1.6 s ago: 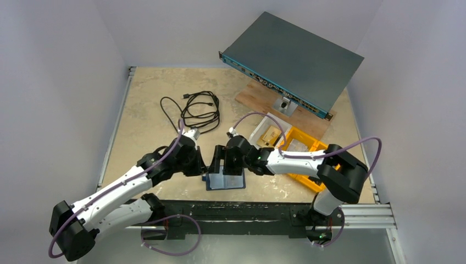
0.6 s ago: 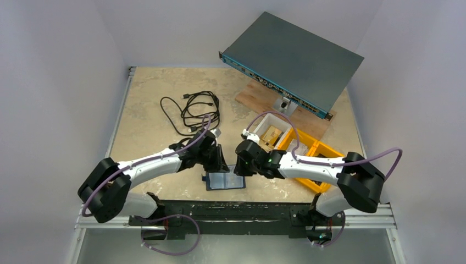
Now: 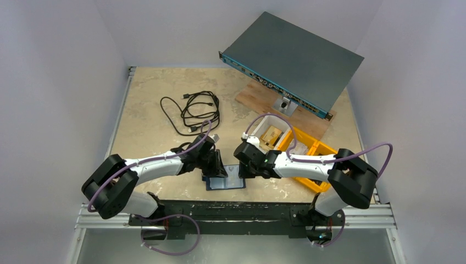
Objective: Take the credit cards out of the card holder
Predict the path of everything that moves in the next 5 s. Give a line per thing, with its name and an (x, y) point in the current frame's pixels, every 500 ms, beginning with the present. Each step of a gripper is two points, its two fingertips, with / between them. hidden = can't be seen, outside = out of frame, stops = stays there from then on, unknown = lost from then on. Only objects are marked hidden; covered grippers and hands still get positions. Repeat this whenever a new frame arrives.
blue card holder: (225, 178) (225, 178) (224, 178) (222, 179) (221, 179) (220, 179) (220, 179) (217, 178) stops
white credit card: (234, 177) (234, 177) (233, 177) (230, 176) (229, 176) (228, 176) (227, 176) (224, 176) stops
robot's left gripper: (225, 175)/(227, 175) (226, 177)/(228, 176) (225, 176)/(226, 176) (222, 177)/(223, 177) (221, 178)/(221, 178) (221, 178)/(221, 178) (221, 178)/(221, 178) (215, 174)/(215, 174) (211, 177)/(211, 177) (213, 177)/(214, 176) (215, 177)/(215, 177)
robot's right gripper: (239, 174)/(239, 174) (239, 174)/(239, 174) (237, 174)/(237, 174) (233, 174)/(233, 174) (233, 174)/(233, 174) stops

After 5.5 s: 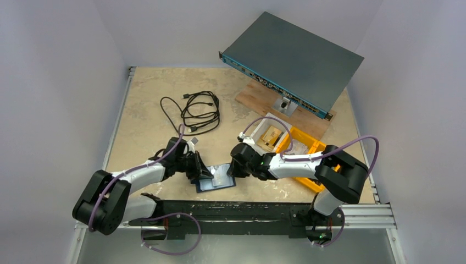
white credit card: (219, 176) (211, 176) (208, 173) (216, 161) (223, 149) (234, 148) hidden hidden (293, 158) stops
robot's left gripper: (213, 176)/(213, 176) (206, 176)/(206, 176) (205, 172)/(205, 172) (212, 159)/(212, 159) (219, 147)/(219, 147) (216, 154)/(218, 152) (205, 165)/(217, 162) (206, 167)/(220, 167) (207, 162)/(221, 161) stops
robot's right gripper: (229, 173)/(229, 173) (229, 173)/(229, 173) (234, 174)/(240, 174) (229, 160)/(240, 161) (227, 151)/(230, 151) (231, 154)/(231, 154) (266, 148)/(266, 148) (291, 161)/(291, 161) (290, 152)/(290, 152) (293, 151)/(297, 151) (277, 144)/(288, 146)

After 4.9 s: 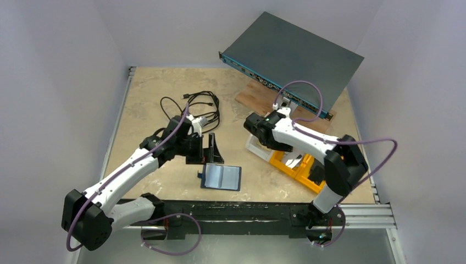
robot's left gripper: (207, 163)/(223, 161) (218, 173)/(229, 174) (225, 175)/(233, 177) (229, 176)/(232, 177) (230, 174)/(230, 174) (229, 172)/(229, 172) (227, 173)/(227, 173) (216, 173)/(218, 172) (204, 174)/(207, 174) (209, 175)/(212, 175) (222, 173)/(231, 175)
robot's right gripper: (281, 145)/(291, 147) (254, 135)/(268, 137) (251, 145)/(264, 147) (250, 148)/(263, 150) (245, 154)/(253, 155) (233, 165)/(237, 165) (225, 166)/(231, 167) (218, 168)/(224, 169) (206, 170)/(214, 171) (208, 166)/(218, 167) (237, 161)/(249, 164)

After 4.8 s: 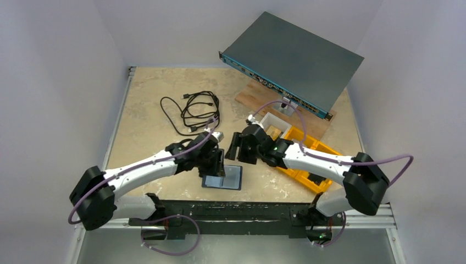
blue card holder: (222, 177) (222, 177) (228, 177) (233, 176) (234, 176) (232, 176) (232, 176) (230, 171) stops
robot's left gripper: (218, 174)/(224, 175) (225, 174)/(233, 177) (229, 176)/(234, 178) (233, 174)/(233, 174) (235, 175)/(235, 175) (233, 176)/(233, 176) (233, 176)/(233, 176) (224, 173)/(229, 172) (212, 172)/(215, 172) (205, 173)/(208, 172) (204, 173)/(207, 173)
robot's right gripper: (226, 156)/(237, 159) (243, 164)/(256, 167) (244, 166)/(257, 169) (243, 168)/(249, 169) (237, 170)/(241, 171) (238, 170)/(242, 171) (237, 174)/(238, 174) (234, 167)/(234, 167) (228, 165)/(229, 166) (210, 166)/(216, 166) (208, 168)/(216, 169)

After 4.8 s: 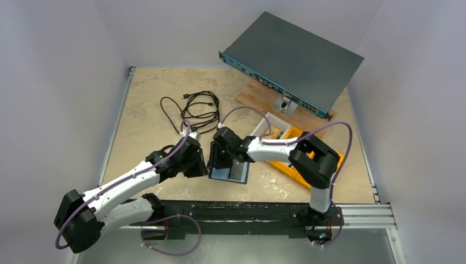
black credit card: (237, 171) (237, 171) (236, 171) (235, 170) (234, 170) (233, 169) (232, 169) (230, 170) (226, 170) (221, 171) (217, 172)
robot's left gripper: (204, 173)/(207, 173) (209, 170)/(213, 169) (230, 167)/(233, 166) (231, 166)/(234, 165) (228, 170)/(230, 170) (228, 171)/(228, 171) (227, 170)/(227, 170) (224, 171)/(224, 171) (218, 173)/(218, 173) (214, 173)/(214, 173) (212, 174)/(212, 174)
robot's right gripper: (208, 167)/(215, 168) (212, 159)/(221, 159) (241, 168)/(243, 168) (244, 171)/(244, 171) (242, 169)/(242, 169) stops

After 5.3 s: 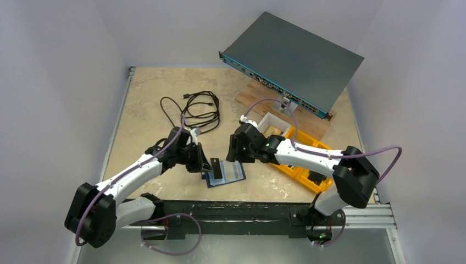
black credit card: (216, 168) (217, 156) (221, 145) (224, 143) (238, 144) hidden hidden hidden (318, 173) stops
robot's left gripper: (213, 170)/(213, 170) (213, 160)/(213, 160) (216, 146)/(216, 146) (217, 146)/(217, 146) (212, 151)/(218, 146) (206, 157)/(217, 154) (205, 158)/(217, 155) stops
robot's right gripper: (228, 159)/(237, 159) (225, 152)/(236, 154) (224, 142)/(230, 143) (224, 143)/(225, 143) (231, 146)/(231, 146) (267, 150)/(267, 150) (298, 158)/(298, 158) (315, 159)/(315, 159) (317, 158)/(323, 163) (305, 152)/(317, 161) (290, 146)/(304, 157)

